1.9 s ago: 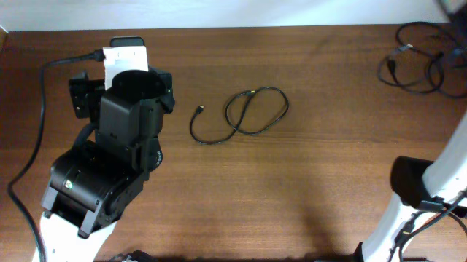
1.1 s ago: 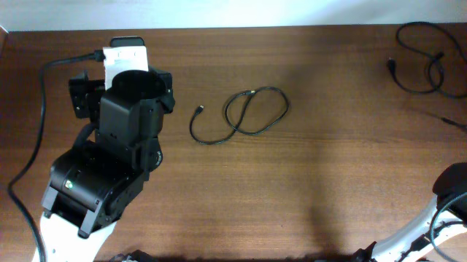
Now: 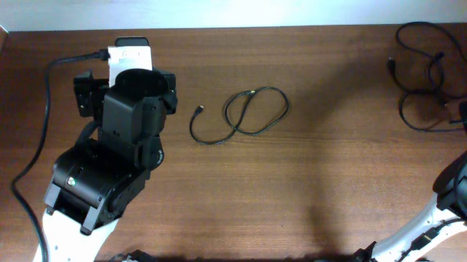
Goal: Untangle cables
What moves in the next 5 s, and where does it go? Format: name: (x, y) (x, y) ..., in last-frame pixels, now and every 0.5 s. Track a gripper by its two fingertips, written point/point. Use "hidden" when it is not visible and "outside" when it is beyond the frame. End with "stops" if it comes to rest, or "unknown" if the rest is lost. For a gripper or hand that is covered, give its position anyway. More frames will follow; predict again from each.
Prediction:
black cable with gold plugs: (244, 116) (244, 116) (244, 116) (244, 116) (244, 116) (244, 116) (244, 116) (244, 116) (244, 116) (248, 108) (259, 85)
robot's left gripper: (94, 73)/(152, 71) (94, 74)/(152, 72) (95, 75)/(153, 74) (97, 76)/(154, 75) (100, 76)/(158, 76) (100, 76)/(158, 76) (102, 73)/(159, 74) (114, 69)/(168, 71) stops
robot's right gripper: outside outside (357, 41)/(399, 38) (305, 74)/(338, 60) (245, 101)/(272, 89) (249, 128)/(251, 103) (247, 143)/(246, 117) (233, 155)/(230, 129) (237, 149)/(234, 127) (235, 139)/(235, 139) (251, 76)/(251, 76)

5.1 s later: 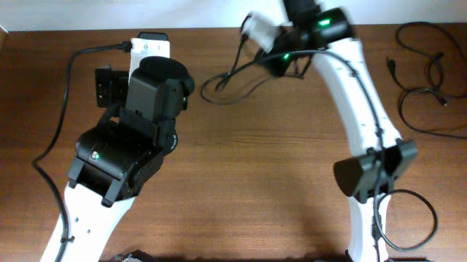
black cable with gold plugs: (261, 80) (307, 68) (341, 66) (366, 67) (394, 63) (346, 58) (355, 65) stops
robot's left gripper: (112, 69)/(166, 70) (111, 71)/(165, 73) (111, 71)/(165, 74) (111, 71)/(165, 74) (111, 73)/(164, 75) (110, 77)/(164, 80) stops
robot's right gripper: (261, 55)/(261, 54) (355, 22)/(355, 22) (366, 20)/(366, 20) (457, 16)/(457, 16) (428, 5)/(428, 5) (348, 42)/(348, 42) (343, 61)/(346, 61) (346, 40)/(382, 41) (391, 22)/(445, 20) outside (460, 101)/(466, 132)

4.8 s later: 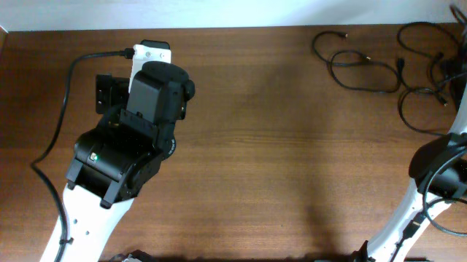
black cable: (436, 116) (436, 126) (437, 136) (438, 146) (437, 143) (436, 140) stops
robot's right gripper: (456, 83)/outside outside (466, 147)/(466, 158) outside outside outside (411, 74)/(440, 75) (417, 68)/(447, 62) (413, 85)/(440, 86) (429, 88)/(457, 92) (432, 67)/(464, 72)

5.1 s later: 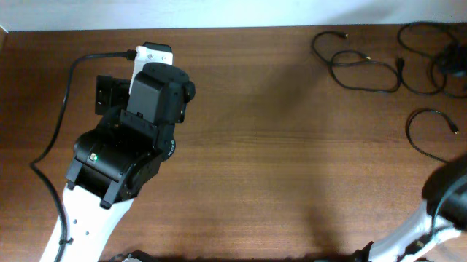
robot's left gripper: (112, 79)/(165, 85) (114, 80)/(167, 86) (114, 81)/(167, 88) (119, 86)/(171, 95) (120, 87)/(171, 95) (120, 87)/(171, 95) (119, 88)/(171, 97) (111, 91)/(165, 98) (111, 91)/(165, 98) (111, 99)/(164, 108) (133, 62)/(189, 71)
robot's right gripper: (445, 51)/outside outside (443, 55)/outside (457, 119)/outside (386, 105)/(434, 105) (379, 140)/(429, 142) (358, 165)/(393, 176) (367, 168)/(399, 186) stops

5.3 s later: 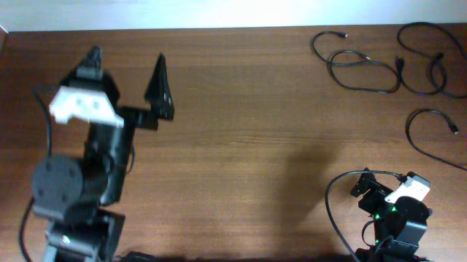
robot's left gripper: (100, 48)/(162, 55) (106, 123)/(161, 135) (123, 149)/(171, 160) (141, 150)/(182, 161) (136, 156)/(176, 164) (131, 157)/(171, 163) (124, 161)/(164, 160) (121, 161)/(160, 159) (121, 161)/(160, 159) (125, 161)/(165, 160) (125, 161)/(164, 160)

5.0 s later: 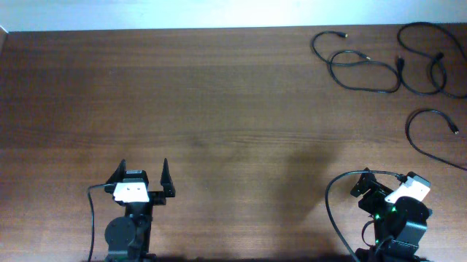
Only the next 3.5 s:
robot's right gripper: (366, 171)/(399, 189) (365, 171)/(397, 189) (356, 149)/(394, 154) (346, 156)/(384, 159) stops

